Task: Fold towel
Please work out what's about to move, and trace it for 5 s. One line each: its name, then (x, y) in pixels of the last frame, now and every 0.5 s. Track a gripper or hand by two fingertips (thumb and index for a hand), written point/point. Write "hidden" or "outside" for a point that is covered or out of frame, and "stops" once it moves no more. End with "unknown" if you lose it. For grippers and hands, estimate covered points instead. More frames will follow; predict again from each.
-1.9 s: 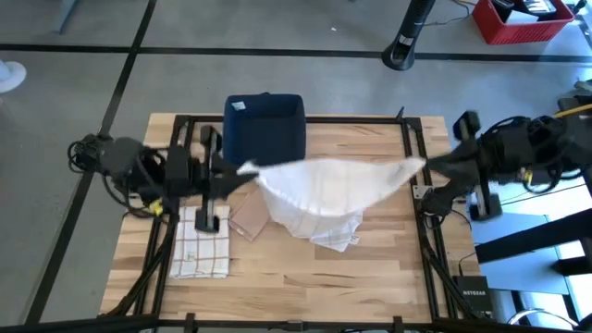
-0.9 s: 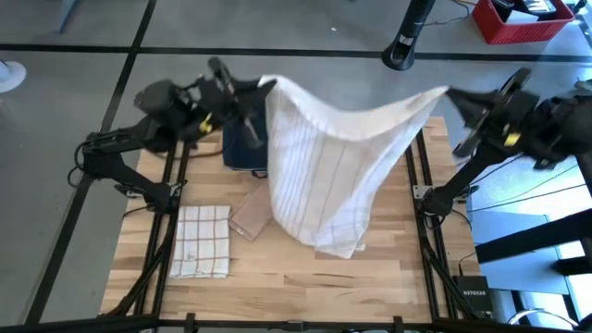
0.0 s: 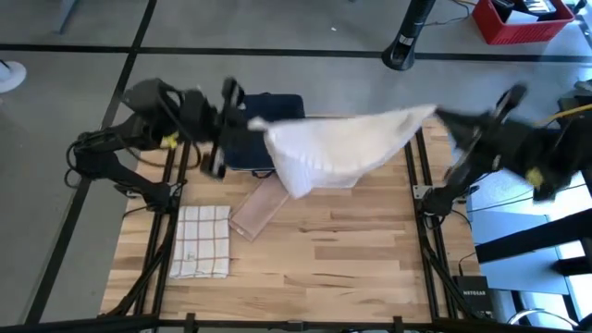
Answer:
large white plaid towel: (335, 148) (331, 221) (330, 236) (328, 249) (326, 251) (321, 254) (321, 254) (319, 252) stops
robot's left gripper: (269, 131)/(269, 132) (263, 214)/(263, 214) (261, 261)/(261, 261) (262, 281)/(262, 282) (261, 270)/(260, 279) (299, 210)/(301, 218) (299, 203)/(302, 211) (288, 202)/(288, 202) (271, 198)/(272, 200) (303, 193)/(305, 199) (307, 192)/(308, 199)
robot's right gripper: (435, 113)/(435, 112) (405, 232)/(405, 231) (375, 276)/(375, 276) (380, 292)/(381, 291) (383, 303)/(386, 289) (346, 230)/(353, 218) (346, 226)/(352, 215) (351, 225)/(357, 214) (351, 219)/(357, 208) stops

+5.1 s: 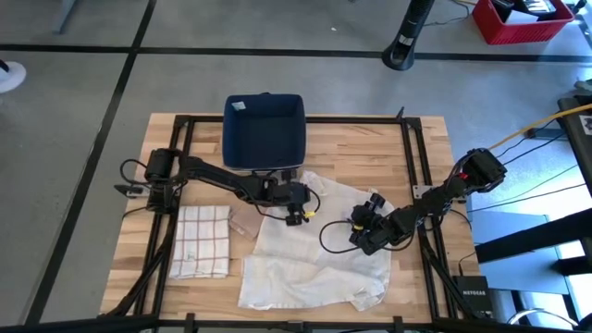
dark blue fabric bin: (265, 132) (264, 132) (264, 131) (264, 130) (265, 128) (251, 129) (227, 131) (203, 132) (193, 133) stops
robot's left gripper: (306, 193)/(307, 200) (296, 186)/(296, 186) (269, 175)/(270, 176) (277, 188)/(280, 195) (274, 158)/(276, 165) (267, 157)/(267, 158) (238, 150)/(238, 150) (220, 152)/(221, 153) (236, 147)/(241, 153) (290, 191)/(289, 199) (288, 189)/(286, 196)

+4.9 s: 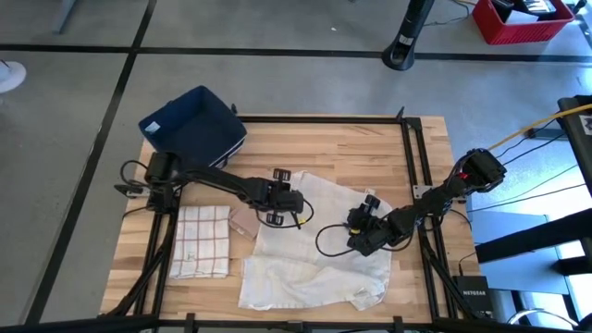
large white plaid towel: (316, 244) (317, 245) (318, 250) (323, 259) (322, 259) (320, 260) (318, 259) (317, 247) (317, 236) (314, 226) (311, 218)
robot's left gripper: (288, 189)/(287, 196) (288, 178)/(288, 179) (293, 197)/(293, 197) (288, 231)/(288, 231) (288, 234)/(288, 234) (285, 232)/(285, 233) (280, 230)/(280, 231) (280, 230)/(280, 231) (282, 189)/(282, 189) (270, 139)/(270, 140) (268, 127)/(269, 128)
robot's right gripper: (344, 223)/(350, 211) (345, 222)/(350, 211) (349, 228)/(353, 216) (364, 201)/(370, 189) (370, 204)/(375, 193) (373, 234)/(376, 222) (366, 214)/(373, 205) (366, 212)/(369, 208) (375, 168)/(376, 168) (384, 156)/(384, 156) (387, 155)/(388, 155)

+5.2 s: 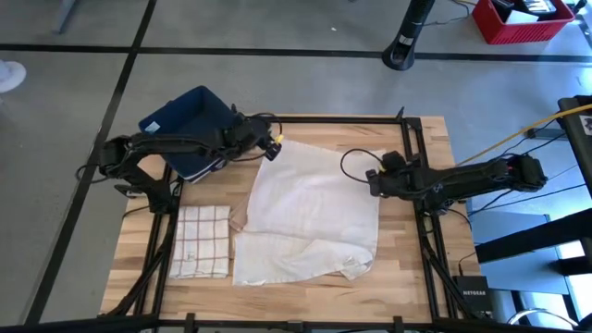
large white plaid towel: (310, 215) (310, 213) (310, 213) (310, 213) (310, 213) (310, 213) (311, 213) (313, 221) (317, 236) (318, 236) (319, 224)
human hand: outside outside outside outside (519, 80)/(521, 87) (423, 72)/(429, 81) (299, 37)/(305, 44) (191, 23)/(198, 29) (92, 24)/(102, 29) outside outside
robot's left gripper: (268, 128)/(271, 131) (283, 197)/(284, 206) (275, 254)/(275, 263) (273, 265)/(273, 274) (262, 279)/(261, 288) (253, 280)/(251, 288) (249, 277)/(249, 278) (248, 288)/(248, 289) (243, 311)/(243, 311) outside (259, 232)/(259, 232)
robot's right gripper: (383, 155)/(388, 154) (352, 218)/(354, 207) (369, 273)/(366, 262) (363, 257)/(363, 249) (364, 254)/(364, 253) (364, 253)/(364, 253) (365, 254)/(365, 254) (383, 299)/(383, 299) (396, 327)/(396, 327) outside (373, 248)/(374, 248)

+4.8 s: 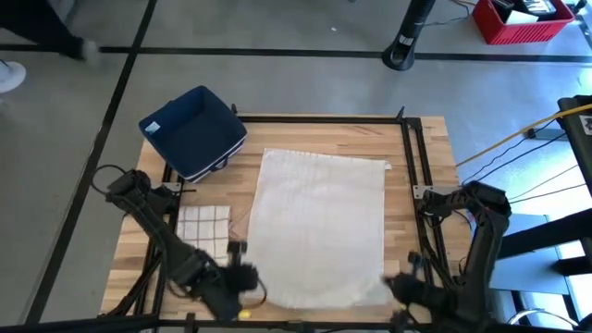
large white plaid towel: (318, 230) (319, 214) (321, 208) (321, 206) (323, 200) (326, 193) (327, 185) (325, 176) stops
folded pink cloth: (260, 208) (260, 208) (260, 208) (260, 208) (263, 207) (266, 207) (267, 203) (267, 195) (267, 195) (266, 195) (262, 196)
robot's left gripper: (256, 277)/(256, 277) (267, 198)/(267, 198) (272, 168)/(272, 168) (275, 176)/(275, 176) (282, 161)/(282, 161) (281, 147)/(281, 147) (285, 136)/(285, 136) (278, 126)/(281, 129) (261, 134)/(267, 142) (253, 201)/(255, 208) (235, 202)/(238, 209)
robot's right gripper: (380, 280)/(380, 279) (381, 214)/(381, 213) (391, 188)/(391, 188) (385, 187)/(386, 187) (391, 176)/(391, 176) (394, 167)/(394, 167) (398, 160)/(398, 160) (396, 154)/(403, 154) (384, 162)/(393, 158) (345, 194)/(349, 186) (350, 205)/(354, 197)

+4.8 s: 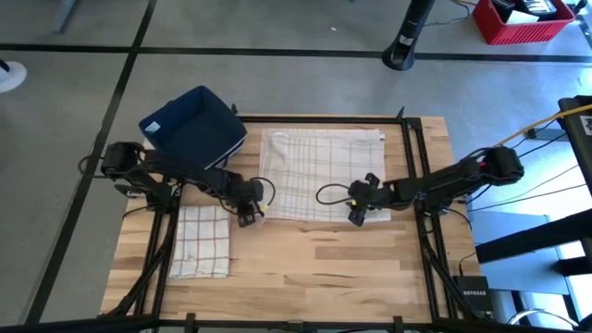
large white plaid towel: (324, 176) (326, 177) (328, 179) (330, 183) (325, 201) (321, 215) stops
folded pink cloth: (265, 195) (256, 196) (246, 198) (238, 199) stops
robot's left gripper: (248, 202)/(250, 209) (215, 202)/(220, 208) (250, 191)/(254, 198) (271, 182)/(274, 189) (260, 214)/(260, 222) (264, 166)/(267, 173) (259, 172)/(260, 177) stops
robot's right gripper: (345, 203)/(349, 195) (357, 208)/(361, 200) (346, 202)/(349, 193) (352, 192)/(357, 183) (359, 235)/(360, 226) (352, 186)/(355, 176) (360, 175)/(364, 167) (364, 171)/(368, 164) (373, 174)/(375, 166) (374, 181)/(374, 173) (373, 176)/(373, 175)

